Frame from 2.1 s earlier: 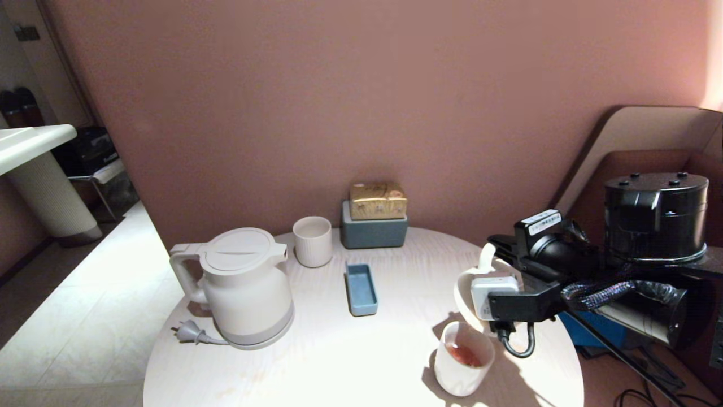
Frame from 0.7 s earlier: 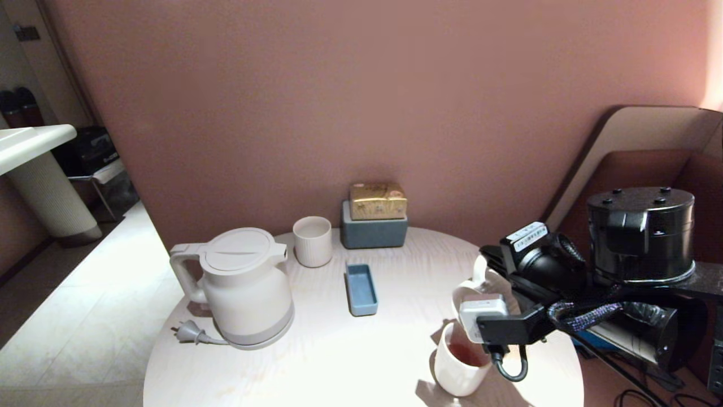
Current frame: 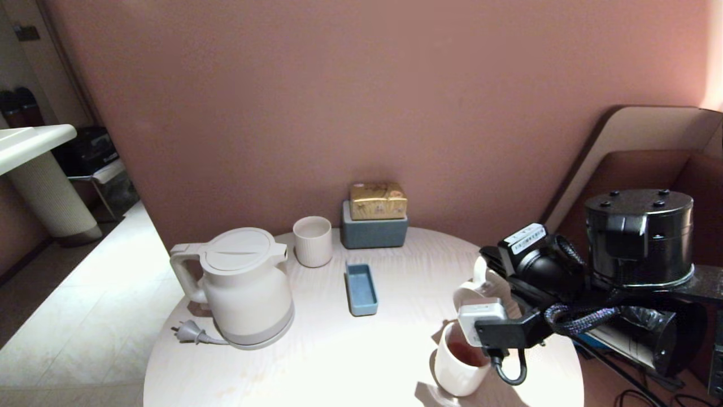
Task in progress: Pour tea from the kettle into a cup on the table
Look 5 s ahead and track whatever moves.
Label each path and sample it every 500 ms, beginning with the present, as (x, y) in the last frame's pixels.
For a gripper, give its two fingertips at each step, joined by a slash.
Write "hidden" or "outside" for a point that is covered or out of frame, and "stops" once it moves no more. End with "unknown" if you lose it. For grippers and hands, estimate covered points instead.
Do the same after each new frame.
white ribbed mug with handle: (489, 302) (487, 303) (489, 305) (496, 306) (511, 312) (522, 294) (505, 267) (490, 230) (477, 218) (461, 233) (448, 252)
robot's right gripper: (482, 251)/(482, 249) (480, 253)/(479, 251) (480, 252)/(479, 250) (493, 247)/(493, 244) (526, 257)/(527, 255) (546, 246)/(547, 244) (544, 243)/(546, 241) (521, 198)/(523, 198) (510, 211)/(512, 210) (492, 223)/(494, 223) (480, 241)/(482, 241)

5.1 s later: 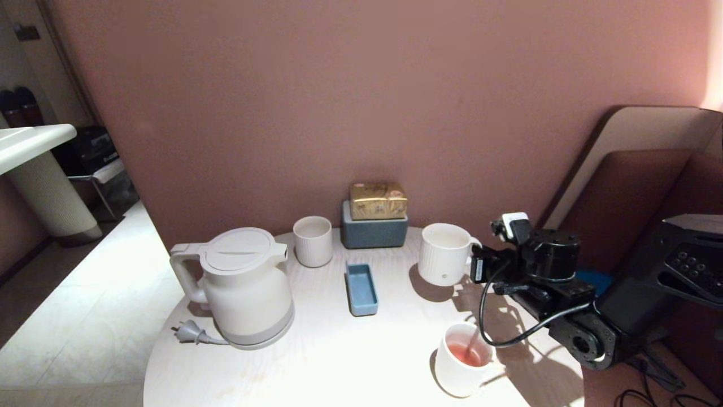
white ribbed mug with handle: (446, 254) (443, 262) (442, 267) (440, 269) (445, 266) (450, 261) (451, 252) (448, 253) (444, 257) (435, 259) (429, 260)
robot's right gripper: (479, 244)/(481, 244) (476, 251)/(478, 251) (473, 255)/(475, 255) (471, 258)/(472, 258) (472, 255)/(473, 255) (481, 252)/(483, 252) (480, 243)/(482, 243) (477, 242)/(478, 241) (469, 245)/(473, 244) (457, 248)/(483, 243) (456, 254)/(490, 247)

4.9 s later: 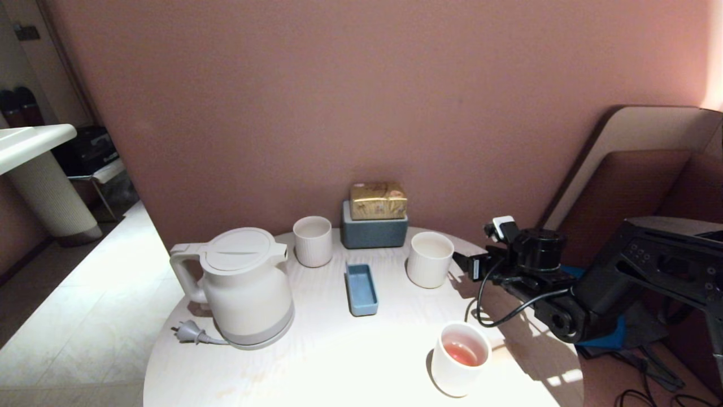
robot's right gripper: (455, 251)/(487, 244) (461, 259)/(500, 251) (487, 246)/(527, 240) (520, 226)/(575, 222) (567, 228)/(638, 223) (611, 262)/(693, 257) (674, 325)/outside outside outside outside outside

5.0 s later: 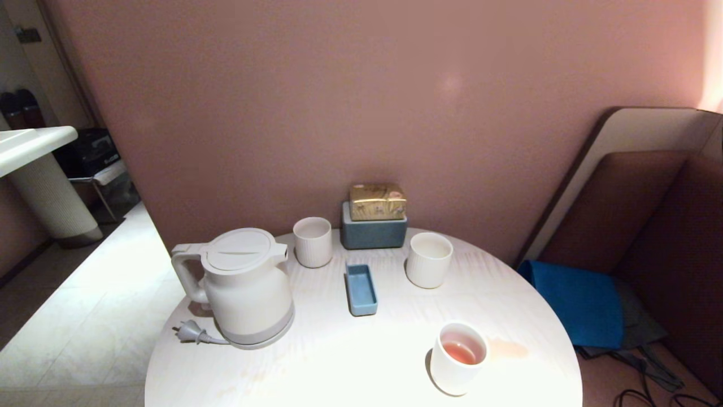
white ribbed mug with handle: (429, 260) (429, 260) (429, 260) (429, 260) (429, 260) (429, 260) (429, 260) (427, 255) (424, 244) stops
white cup of red tea: (460, 360) (460, 360) (460, 360) (460, 360) (460, 360) (460, 360) (460, 360) (455, 349) (447, 324) stops

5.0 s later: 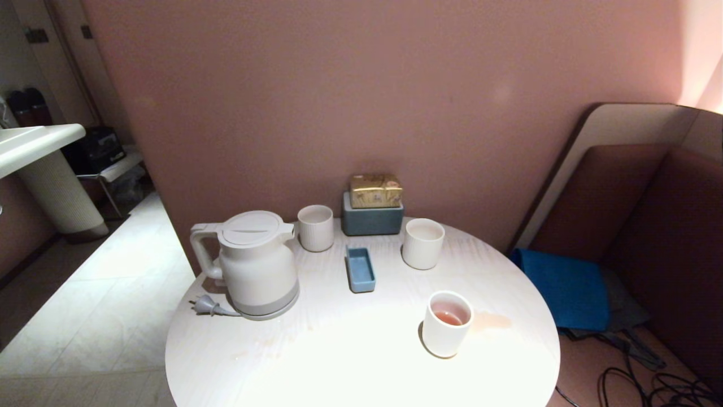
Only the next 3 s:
white ribbed mug with handle: (424, 244) (424, 243) (427, 233) (429, 230) (427, 234) (424, 240) (422, 251)

